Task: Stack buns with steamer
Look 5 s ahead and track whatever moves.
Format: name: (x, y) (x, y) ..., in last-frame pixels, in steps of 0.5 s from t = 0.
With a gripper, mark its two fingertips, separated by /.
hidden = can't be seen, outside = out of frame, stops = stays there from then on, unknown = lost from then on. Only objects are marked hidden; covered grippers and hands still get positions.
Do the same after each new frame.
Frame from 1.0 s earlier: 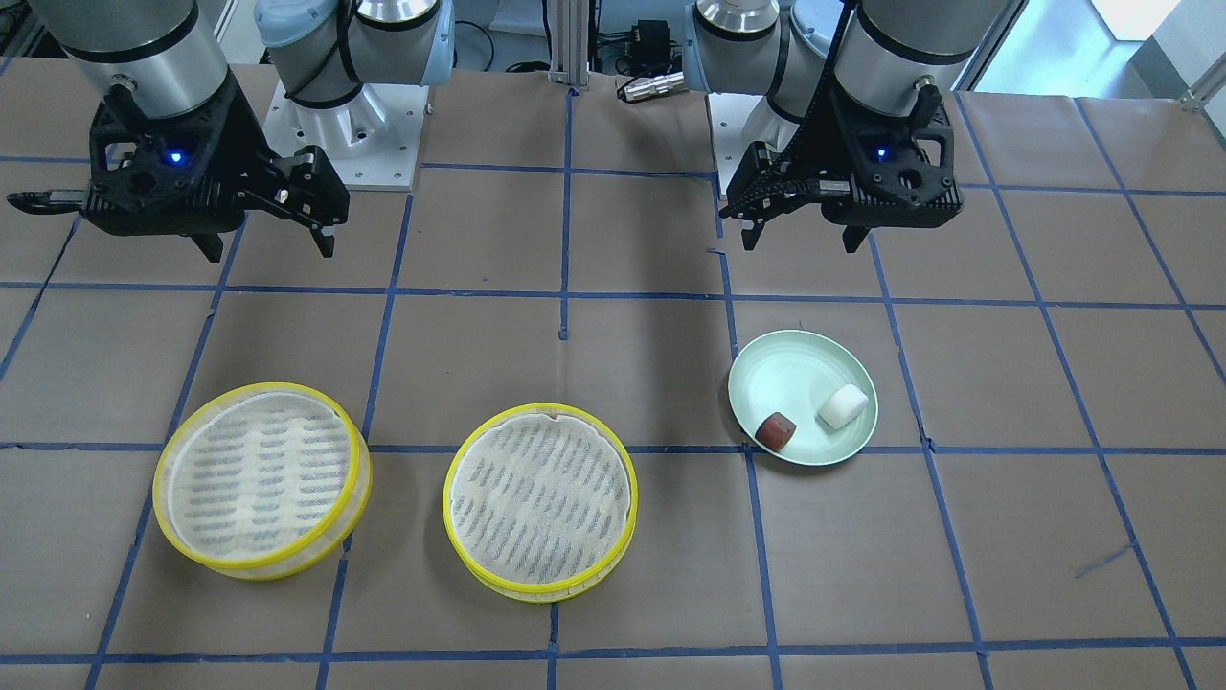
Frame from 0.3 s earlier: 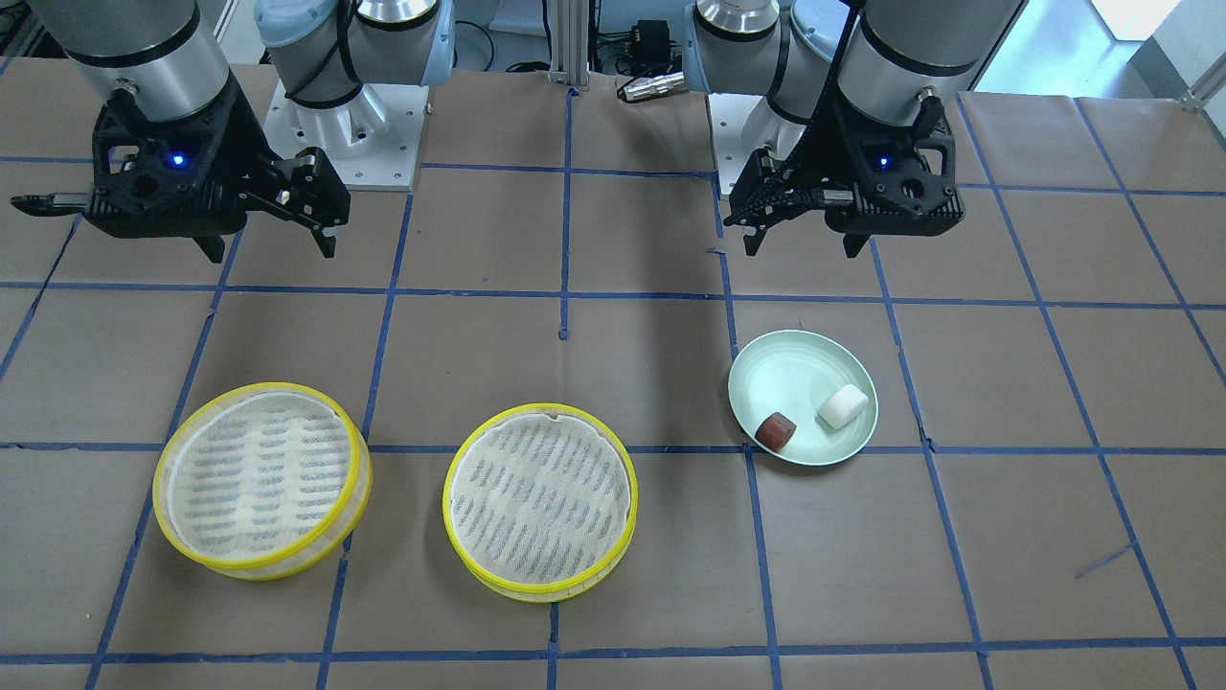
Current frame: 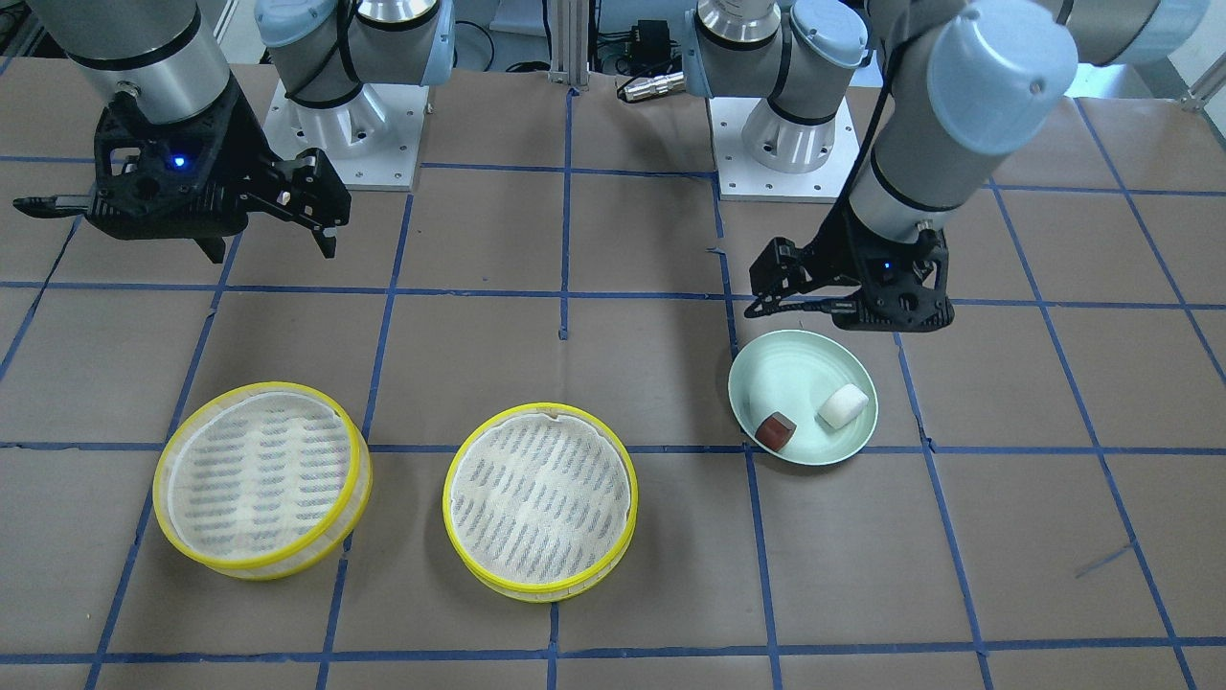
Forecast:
white bun: (843, 406) (843, 406) (841, 409) (840, 411) (798, 426) (694, 436) (582, 458) (540, 525) stops
yellow-rimmed steamer tray: (262, 479) (262, 479) (262, 479) (262, 479) (262, 479) (262, 479) (262, 479) (262, 479) (262, 479) (262, 479) (307, 487)
robot's left gripper: (848, 308)/(766, 306) (871, 372)/(799, 368) (873, 405)/(807, 396) (849, 407)/(821, 404) (807, 417)/(800, 417) (689, 418)/(685, 420) (593, 441)/(584, 447) (621, 433)/(573, 464) (723, 439)/(657, 446) (804, 424)/(735, 416) (810, 428)/(759, 420)
robot's right gripper: (328, 252)/(227, 256) (328, 252)/(227, 257) (328, 252)/(227, 257) (328, 253)/(227, 257) (311, 260)/(208, 265) (188, 353)/(89, 356) (140, 448)/(50, 452) (164, 468)/(83, 470) (199, 463)/(129, 459) (192, 466)/(160, 464) (150, 479)/(144, 478)

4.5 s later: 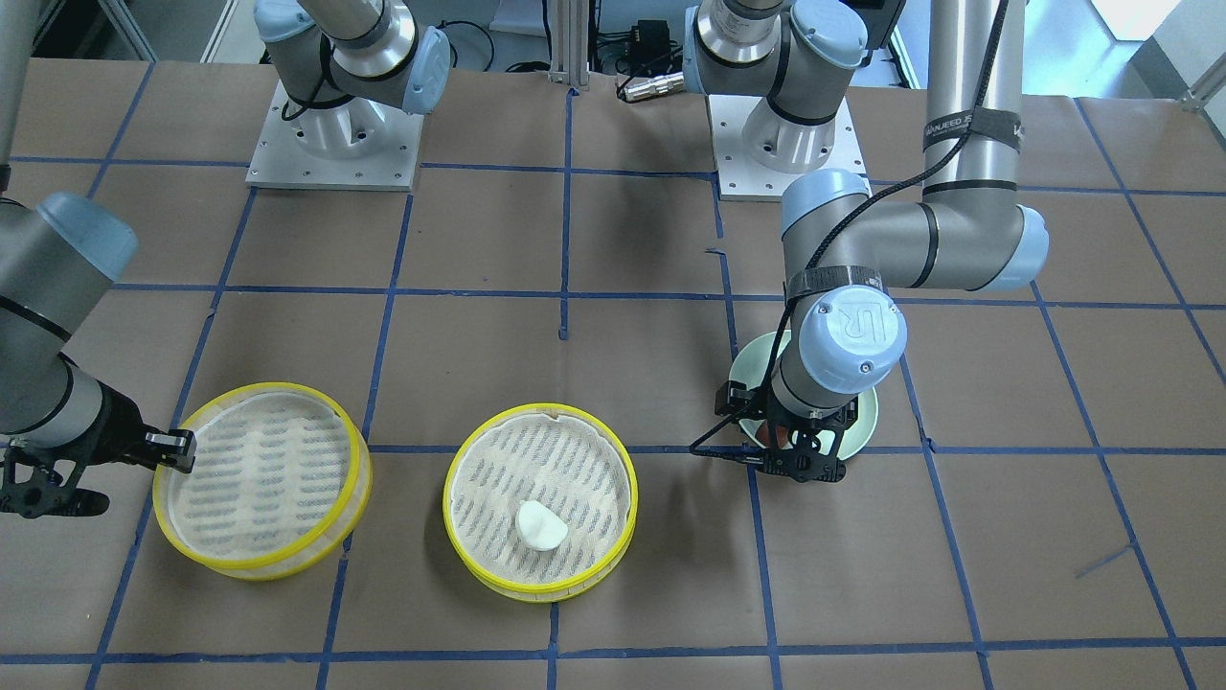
brown bun: (776, 431) (776, 431) (776, 431) (767, 431) (751, 431) (696, 436) (617, 443) (583, 516) (579, 525) stops
yellow-rimmed steamer tray: (262, 479) (309, 487) (356, 495) (422, 494) (506, 486) (538, 483) stops
robot's left gripper: (806, 424)/(736, 416) (810, 428)/(759, 421) (782, 428)/(773, 427) (784, 434)/(779, 434) (768, 425)/(765, 426) (704, 437)/(702, 439) (619, 440)/(616, 445) (626, 425)/(598, 471) (713, 392)/(660, 425) (827, 272)/(747, 286) (868, 224)/(780, 228)
robot's right gripper: (192, 466)/(159, 464) (148, 480)/(142, 479) (204, 478)/(197, 478) (371, 455)/(364, 453) (445, 443)/(439, 441) (450, 447)/(444, 445) (451, 445)/(442, 442) (440, 450)/(382, 436) (339, 360)/(246, 350) (319, 213)/(213, 216) (319, 202)/(213, 205)

